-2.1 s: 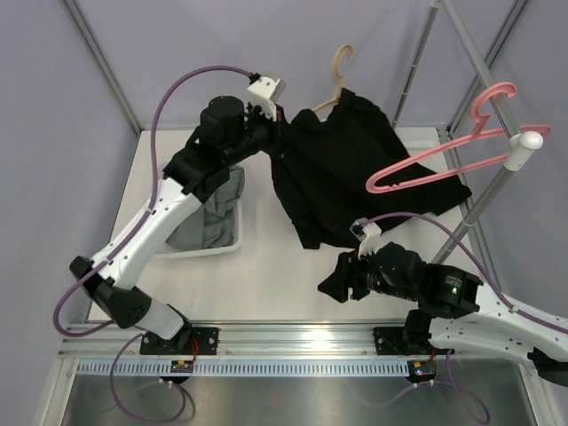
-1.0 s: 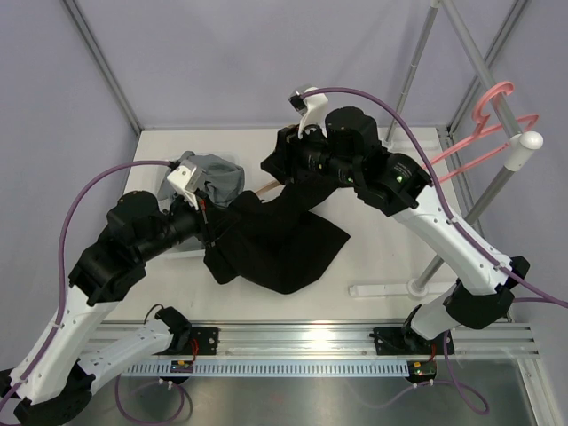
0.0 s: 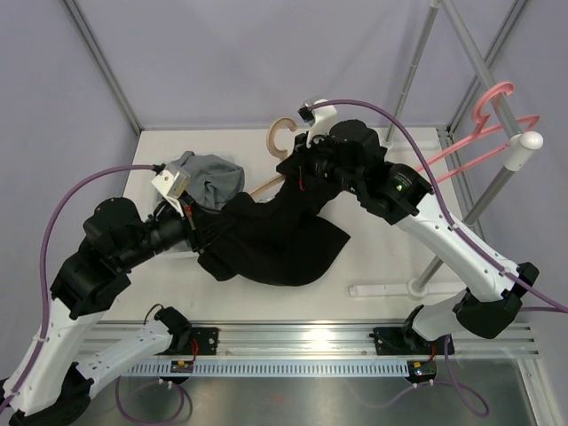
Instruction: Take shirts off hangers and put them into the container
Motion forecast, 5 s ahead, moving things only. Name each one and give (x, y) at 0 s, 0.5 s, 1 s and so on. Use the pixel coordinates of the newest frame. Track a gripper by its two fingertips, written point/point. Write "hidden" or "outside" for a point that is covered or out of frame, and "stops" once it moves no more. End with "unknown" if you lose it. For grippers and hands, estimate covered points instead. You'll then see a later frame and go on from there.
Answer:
black shirt: (277, 226) (285, 229) (301, 219) (324, 206) (339, 197) (327, 204) (321, 206) (315, 204) (333, 213) (329, 232) (326, 239)
beige hanger: (290, 176) (308, 172) (333, 161) (368, 151) (386, 147) (360, 155) (373, 146) (373, 147) (362, 146) (342, 176) (340, 176)
pink hanger: (469, 147) (464, 148) (468, 150) (477, 158) (482, 166) (472, 171) (462, 172) (469, 172) (467, 172) (466, 170) (469, 168)
robot's left gripper: (233, 217)/(234, 218) (230, 224)/(240, 232) (239, 222)/(240, 223) (177, 217)/(177, 217) (217, 212)/(230, 219) (233, 190)/(253, 209) (229, 199)/(229, 199) (229, 207)/(230, 207) (240, 222)/(240, 222) (245, 193)/(255, 210) (250, 194)/(263, 217)
robot's right gripper: (284, 165)/(284, 165) (303, 160)/(303, 160) (327, 148)/(327, 148) (405, 130)/(405, 130) (369, 133)/(369, 133) (354, 137)/(354, 137) (379, 129)/(379, 129) (377, 132)/(377, 132) (367, 124)/(367, 124) (340, 157)/(340, 157) (341, 153)/(341, 153)

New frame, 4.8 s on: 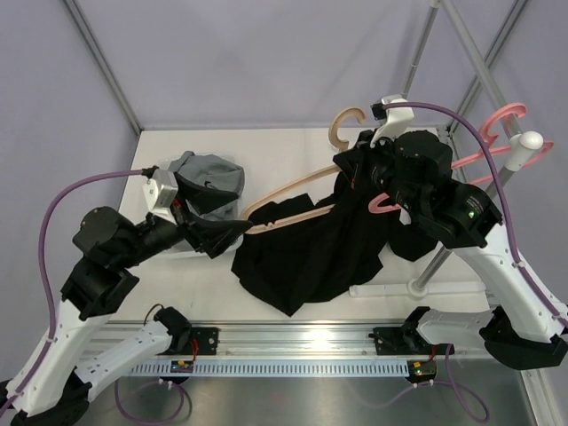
black shirt: (327, 238) (324, 241) (320, 237) (318, 233) (318, 233) (318, 233) (318, 233) (318, 233) (318, 233) (319, 233) (312, 205)
beige hanger: (343, 178) (337, 174) (303, 156) (325, 123) (395, 114) (441, 109) (452, 106) (449, 111) (447, 113) (444, 112) (452, 111)
robot's left gripper: (239, 195)/(253, 220) (269, 199)/(270, 200) (225, 149)/(226, 150) (267, 150)/(268, 151) (336, 135)/(336, 136) (368, 115)/(368, 116) (345, 130)/(360, 148) (281, 168)/(308, 181) (295, 223)/(321, 232) (310, 232)/(335, 241) (303, 212)/(303, 212)
robot's right gripper: (341, 156)/(341, 156) (329, 158)/(354, 150) (342, 191)/(359, 184) (336, 246)/(336, 246) (329, 283)/(329, 283) (322, 294)/(322, 294) (328, 286)/(329, 285) (324, 287)/(338, 279) (341, 281)/(354, 275) stops

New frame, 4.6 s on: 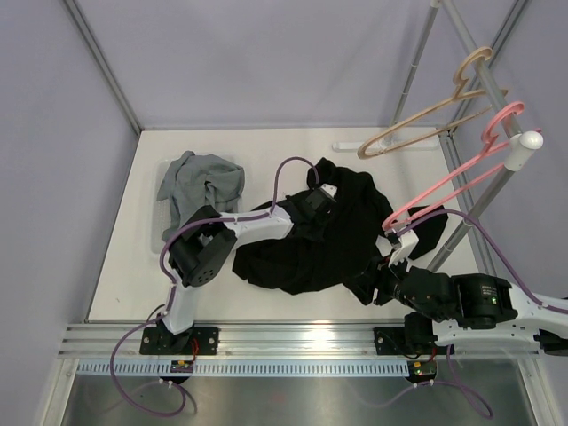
black shirt: (319, 233) (309, 195) (206, 78) (118, 114) (141, 103) (180, 107) (198, 95) (191, 129) (182, 171) (193, 197) (202, 198)
beige hanger: (444, 112) (455, 111) (447, 109) (457, 110) (449, 112) stops
robot's left gripper: (316, 235)/(320, 236) (295, 175)/(296, 175) outside outside outside (151, 46)/(151, 46) outside (171, 54)/(171, 54) (132, 112)/(132, 112) (181, 161)/(182, 161) (207, 144)/(207, 144)
robot's right gripper: (344, 281)/(357, 275) (344, 281)/(356, 275) (332, 285)/(345, 279) (321, 292)/(334, 284) (321, 292)/(334, 285) (325, 292)/(337, 284) stops

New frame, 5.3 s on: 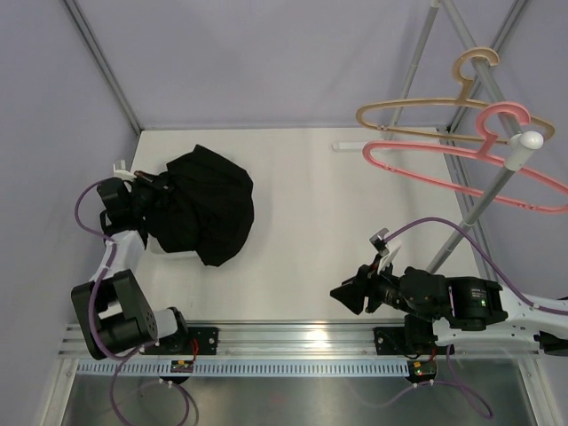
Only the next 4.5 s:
black shirt: (202, 203) (183, 199) (180, 181) (194, 165) (199, 185) (200, 197) stops
robot's left gripper: (185, 177)/(185, 177) (128, 171)/(128, 171) (132, 141)/(133, 141) (166, 97)/(166, 97) (183, 161)/(184, 161) (157, 186)/(157, 186) (184, 215)/(185, 215) (157, 217)/(181, 196) (164, 200)/(188, 188) (201, 221)/(218, 224)
robot's right gripper: (331, 292)/(341, 284) (330, 293)/(340, 285) (321, 295)/(333, 287) (319, 294)/(331, 286) (322, 293)/(333, 285) (324, 294)/(335, 286) (323, 293)/(334, 285) (322, 294)/(337, 283) (316, 294)/(339, 278) (303, 296)/(325, 279)

